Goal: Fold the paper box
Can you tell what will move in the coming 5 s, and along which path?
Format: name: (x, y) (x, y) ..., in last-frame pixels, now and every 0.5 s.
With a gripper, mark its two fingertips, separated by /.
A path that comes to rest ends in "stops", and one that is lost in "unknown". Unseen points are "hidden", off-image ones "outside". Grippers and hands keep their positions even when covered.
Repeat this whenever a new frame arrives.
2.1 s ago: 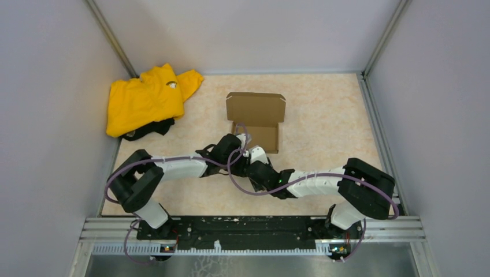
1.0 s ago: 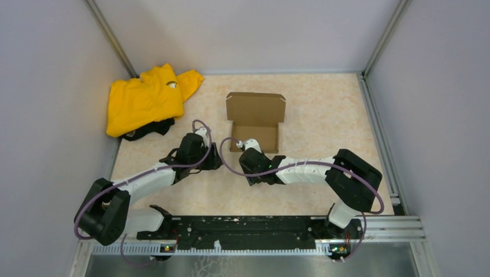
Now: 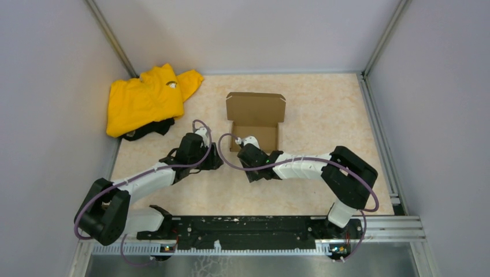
robot's left gripper: (214, 162)/(223, 162) (214, 162)/(223, 162) (214, 162)/(223, 163) (214, 162)/(223, 163) (215, 162)/(223, 163) (215, 162)/(223, 163) (215, 162)/(223, 163) (215, 163)/(224, 163) (215, 163)/(224, 163) (216, 163)/(226, 164) (242, 166)/(251, 172)
robot's right gripper: (251, 175)/(258, 172) (252, 176)/(259, 172) (253, 177)/(260, 173) (254, 175)/(261, 172) (252, 169)/(260, 166) (252, 174)/(263, 168) (252, 174)/(263, 168) (253, 172)/(260, 168) (253, 171)/(260, 167) (253, 171)/(266, 164) (273, 155)/(288, 152)

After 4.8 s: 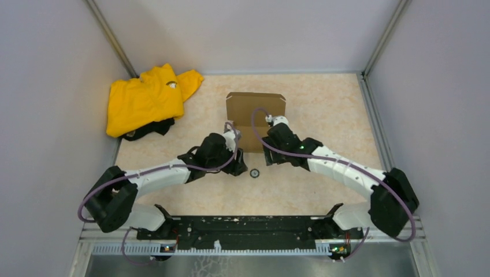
robot's left gripper: (237, 163)/(246, 168) (249, 169)/(258, 177) (252, 168)/(261, 176) (252, 168)/(261, 176) (251, 168)/(261, 176) (251, 169)/(260, 177) (251, 170)/(261, 178) (249, 169)/(265, 181) (251, 171)/(262, 179) stops
robot's right gripper: (267, 158)/(282, 154) (274, 161)/(289, 157) (274, 161)/(290, 157) (278, 159)/(293, 156) stops

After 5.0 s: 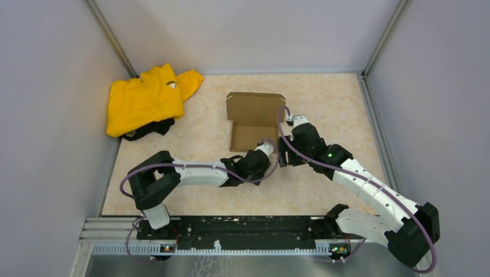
small black ring: hidden hidden hidden hidden hidden hidden hidden hidden hidden (267, 168) (280, 170)
robot's left gripper: (251, 171)/(260, 177) (252, 171)/(259, 176) (250, 170)/(257, 175) (247, 167)/(253, 172) (245, 166)/(252, 170) (244, 165)/(250, 170) (244, 165)/(250, 170) (245, 161)/(251, 166) (247, 157)/(253, 162) (249, 149)/(256, 154) (249, 131)/(258, 136)

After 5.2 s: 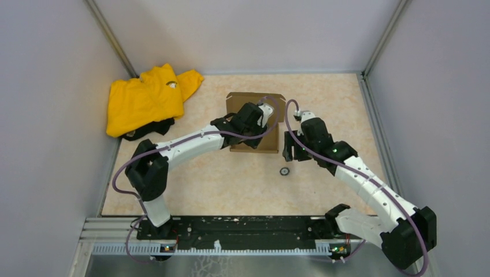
robot's left gripper: (251, 136)/(260, 142) (247, 152)/(255, 158) (243, 154)/(251, 160) (241, 153)/(250, 159) (238, 153)/(247, 159) (236, 152)/(244, 157) (232, 150)/(242, 156) (229, 149)/(240, 155) stops
robot's right gripper: (284, 153)/(299, 151) (281, 177)/(295, 177) (277, 170)/(290, 169) (281, 174)/(294, 173) (280, 172)/(292, 171) (281, 172)/(288, 170) (281, 168)/(286, 167) (277, 170)/(289, 168) (277, 172)/(288, 170) (278, 171)/(286, 170) (275, 165)/(282, 163)

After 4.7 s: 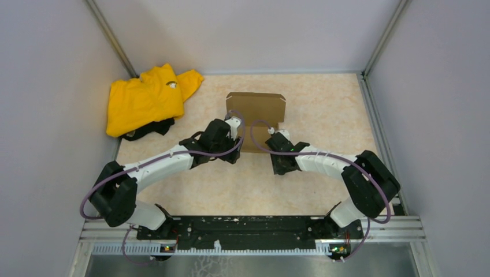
robot's left gripper: (227, 149)/(239, 155) (226, 148)/(238, 154) (237, 150)/(251, 158) (268, 162)/(280, 173) (272, 159)/(284, 170) (272, 159)/(283, 170) (272, 160)/(282, 172) (272, 160)/(283, 172) stops
robot's right gripper: (278, 170)/(285, 168) (274, 163)/(281, 161) (278, 155)/(293, 153) (295, 144)/(312, 144) (297, 143)/(315, 144) (297, 144)/(314, 145) (299, 145)/(313, 145) (300, 146)/(315, 146) (303, 146)/(318, 147) (306, 139)/(321, 139) (305, 138)/(320, 139)

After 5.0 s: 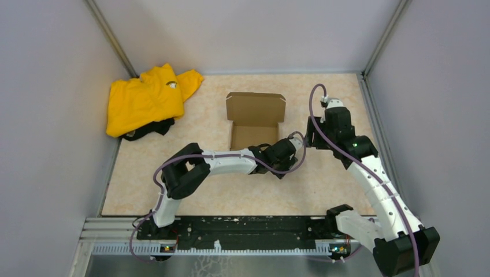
robot's left gripper: (274, 163)/(284, 172) (274, 164)/(283, 172) (275, 164)/(282, 172) (275, 163)/(282, 170) (269, 158)/(276, 164) (266, 157)/(273, 163) (264, 157)/(271, 163) (262, 158)/(269, 164) stops

